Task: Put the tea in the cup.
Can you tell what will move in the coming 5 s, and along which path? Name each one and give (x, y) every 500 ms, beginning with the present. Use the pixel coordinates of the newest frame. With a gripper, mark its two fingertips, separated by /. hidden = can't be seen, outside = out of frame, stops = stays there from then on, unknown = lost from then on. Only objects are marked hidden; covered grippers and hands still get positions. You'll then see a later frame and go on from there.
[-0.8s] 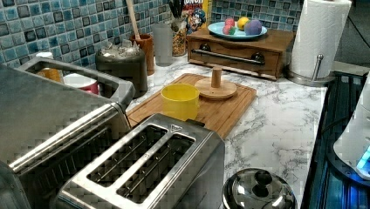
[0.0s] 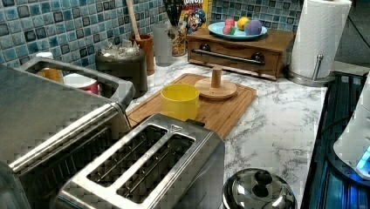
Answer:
tea bag: (173, 33) (183, 48) (186, 67) (182, 76) (177, 78) hidden hidden hidden hidden hidden hidden
black robot gripper: (173, 28)/(176, 28) (182, 43)/(185, 43) (186, 63)/(190, 62) (182, 72)/(186, 71) (173, 72)/(186, 68) (169, 72)/(194, 65) (172, 77)/(197, 69) (174, 81)/(201, 72) (173, 82)/(201, 73) stops

